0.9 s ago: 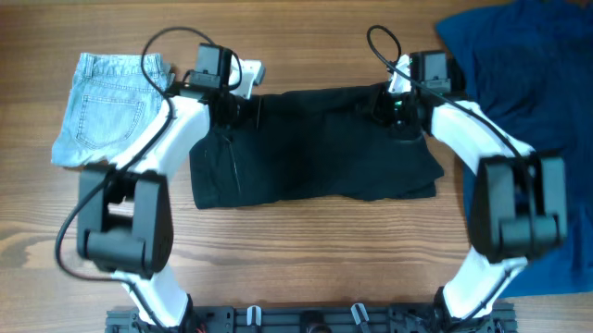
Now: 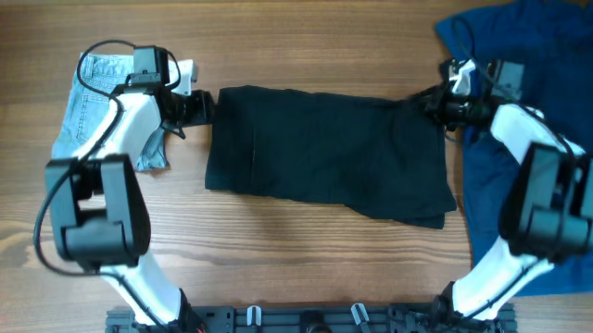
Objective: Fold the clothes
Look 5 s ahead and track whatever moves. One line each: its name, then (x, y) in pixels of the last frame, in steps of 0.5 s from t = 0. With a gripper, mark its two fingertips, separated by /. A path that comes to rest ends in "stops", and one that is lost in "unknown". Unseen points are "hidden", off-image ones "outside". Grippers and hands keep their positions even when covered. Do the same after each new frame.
black shorts: (331, 151) (335, 151) (336, 152) (336, 152) (344, 154) (260, 162) (246, 167) (256, 171) (256, 171) (259, 174) (262, 177)
robot's left gripper: (199, 113)/(219, 110) (266, 163)/(271, 164) (219, 166)/(234, 163) (202, 156)/(236, 147) (248, 147)/(256, 145) (182, 136)/(183, 136) (230, 121)/(231, 121) (262, 161)/(284, 170) (198, 129)/(227, 125) (191, 142)/(227, 133) (233, 164)/(245, 161)
robot's right gripper: (406, 100)/(407, 102) (380, 182)/(380, 182) (417, 176)/(418, 177) (374, 167)/(375, 167) (376, 172)/(376, 172) (382, 147)/(382, 147) (382, 143)/(383, 143) (382, 143)/(383, 143) (304, 150)/(305, 150) (296, 199)/(296, 199) (298, 197)/(298, 198)

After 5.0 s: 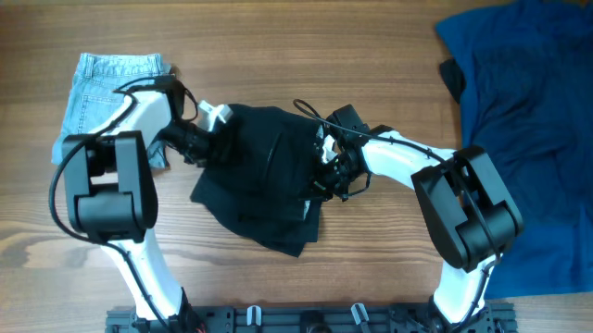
black shorts: (262, 177) (189, 139) (129, 109) stops
robot's left gripper: (233, 164)/(245, 161) (200, 97)/(200, 97) (71, 110)/(101, 96) (43, 87)/(44, 86) (85, 139)/(86, 138) (105, 130)/(171, 127) (104, 142)/(172, 136) (105, 142)/(172, 136) (105, 142)/(172, 136) (104, 142)/(172, 136) (101, 129)/(169, 123)
robot's right gripper: (298, 197)/(298, 198) (335, 131)/(337, 132) (341, 131)/(342, 132) (341, 132)/(342, 133) (342, 137)/(343, 137) (364, 126)/(397, 103) (360, 137)/(402, 123) (399, 155)/(456, 127) (389, 191)/(437, 171) stops

